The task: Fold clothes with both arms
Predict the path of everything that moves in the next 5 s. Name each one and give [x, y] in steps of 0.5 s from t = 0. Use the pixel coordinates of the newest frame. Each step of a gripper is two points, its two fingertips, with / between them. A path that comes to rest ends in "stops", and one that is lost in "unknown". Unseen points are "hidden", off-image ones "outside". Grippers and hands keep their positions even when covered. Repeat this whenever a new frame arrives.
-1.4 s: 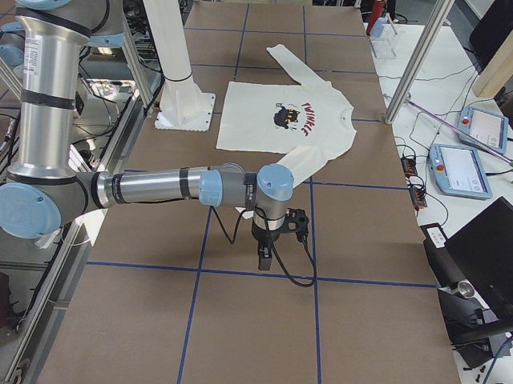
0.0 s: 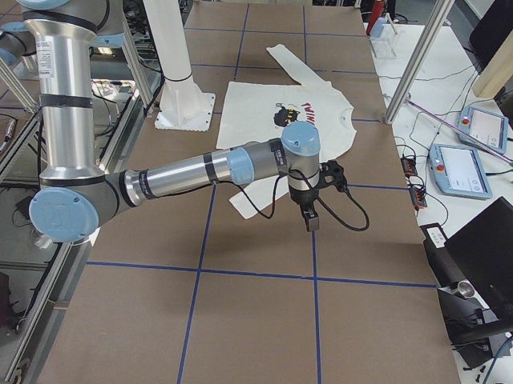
robot's right gripper: [300, 205]/[310, 229] [290, 187]/[297, 211] [265, 181]/[265, 203] [254, 191]/[253, 208] [251, 207]/[250, 222] [249, 209]/[248, 224] [247, 209]/[246, 223] [248, 210]/[247, 218] [249, 212]/[249, 212] [254, 195]/[254, 196] [271, 159]/[271, 159]

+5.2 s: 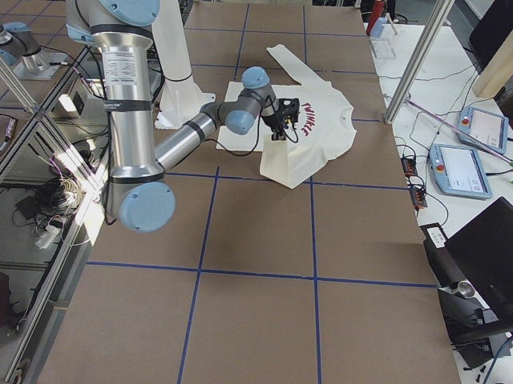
robot's left gripper: outside outside outside outside outside outside outside/[300, 4] [288, 15]/[281, 21] [276, 29]/[269, 36] [271, 40]/[265, 47] [269, 44]/[264, 50]
robot's right gripper: [284, 138]/[284, 138] [308, 87]/[308, 87] [320, 64]/[320, 64] [313, 72]/[313, 72] [310, 62]/[309, 67] [317, 54]/[316, 65] [321, 68]/[322, 79] [317, 103]/[322, 117] [301, 138]/[310, 155] [288, 157]/[299, 176] [287, 159]/[298, 178]

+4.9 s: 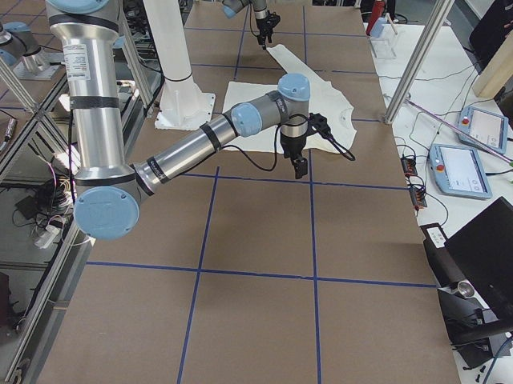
robot's left gripper: [270, 44]/[264, 50] [269, 48]/[265, 53] [269, 50]/[266, 54] [274, 48]/[272, 51] [276, 48]/[275, 48] [290, 44]/[290, 45] [314, 45]/[313, 45] [328, 49]/[328, 49] [327, 83]/[327, 83] [309, 113]/[309, 114] [304, 121]/[303, 123]
robot's right gripper: [287, 159]/[298, 178] [288, 159]/[299, 178] [288, 158]/[299, 177] [288, 158]/[299, 177] [288, 158]/[299, 178] [285, 165]/[295, 185] [279, 180]/[287, 201] [279, 185]/[286, 207] stops

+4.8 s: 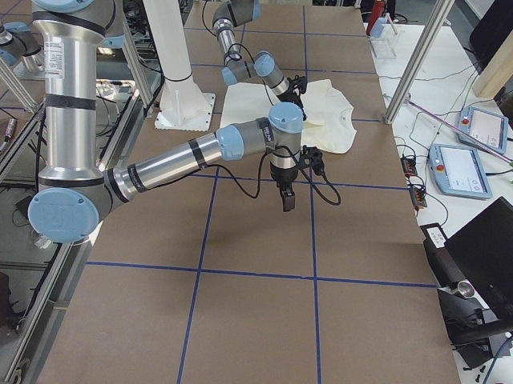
robot's left gripper: [305, 120]/[305, 120] [305, 118]/[304, 125] [320, 92]/[314, 100] [332, 55]/[323, 63] [336, 37]/[326, 45] stops
robot's right gripper: [280, 188]/[287, 210] [285, 184]/[291, 206] [301, 154]/[312, 172] [302, 118]/[311, 132] [305, 108]/[311, 118] [310, 111]/[314, 119] [306, 118]/[309, 122] [305, 122]/[308, 125] [310, 126]/[310, 126] [321, 133]/[321, 133] [325, 136]/[325, 136]

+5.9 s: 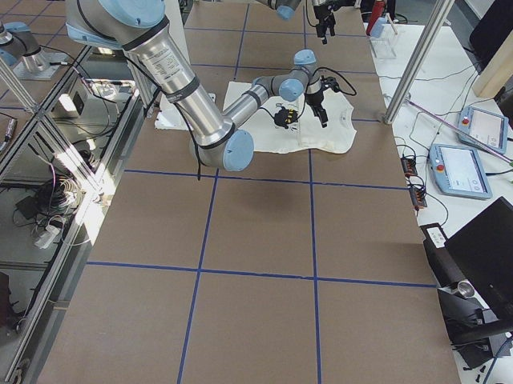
robot's left gripper: [329, 39]/[322, 47] [303, 45]/[298, 51] [273, 53]/[271, 57] [246, 70]/[246, 74] [235, 77]/[235, 81] [233, 80]/[234, 83] stops
robot's right gripper: [314, 115]/[320, 126] [281, 109]/[281, 124] [245, 107]/[241, 123] [233, 116]/[228, 131] stops

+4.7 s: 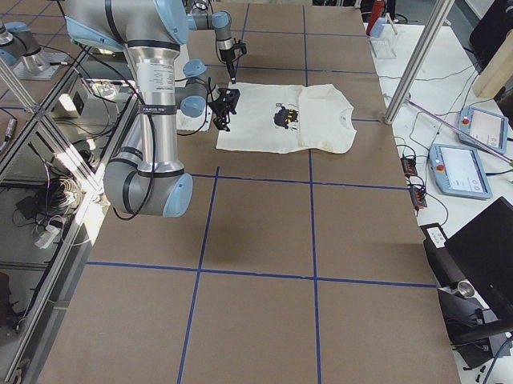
robot's right gripper: [235, 115]/[229, 131] [235, 115]/[229, 131] [235, 115]/[229, 131] [235, 115]/[229, 131] [233, 121]/[226, 134] [230, 134]/[224, 143] [226, 140]/[221, 149] [224, 141]/[220, 148] [222, 142]/[219, 148] [221, 145]/[218, 151] [220, 147]/[219, 149]

